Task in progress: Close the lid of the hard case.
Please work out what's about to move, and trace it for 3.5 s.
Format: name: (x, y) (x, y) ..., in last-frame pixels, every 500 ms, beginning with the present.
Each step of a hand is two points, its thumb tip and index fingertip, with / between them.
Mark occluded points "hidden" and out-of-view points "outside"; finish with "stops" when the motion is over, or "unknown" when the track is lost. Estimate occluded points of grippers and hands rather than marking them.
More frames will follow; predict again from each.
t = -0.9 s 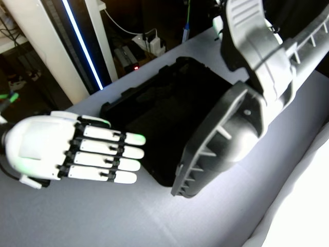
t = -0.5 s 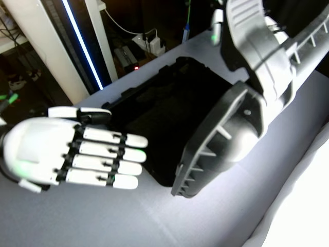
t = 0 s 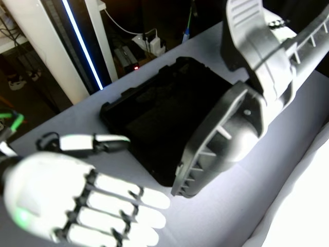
black hard case lid: (254, 105) (254, 105) (236, 93) (203, 87) (180, 95) (175, 100) (175, 107) (177, 112)
left robot hand: (129, 142)/(169, 203) (156, 150)/(209, 209) (153, 132)/(207, 187) (136, 122)/(187, 166) (129, 124)/(175, 155) (119, 126)/(162, 155) (111, 126)/(150, 158) (113, 112)/(151, 136)
right robot hand: (234, 46)/(275, 65) (252, 53)/(301, 72) (249, 47)/(305, 67) (237, 44)/(286, 65) (226, 44)/(267, 66) (214, 43)/(253, 62) (211, 41)/(252, 52) (210, 34)/(258, 37)

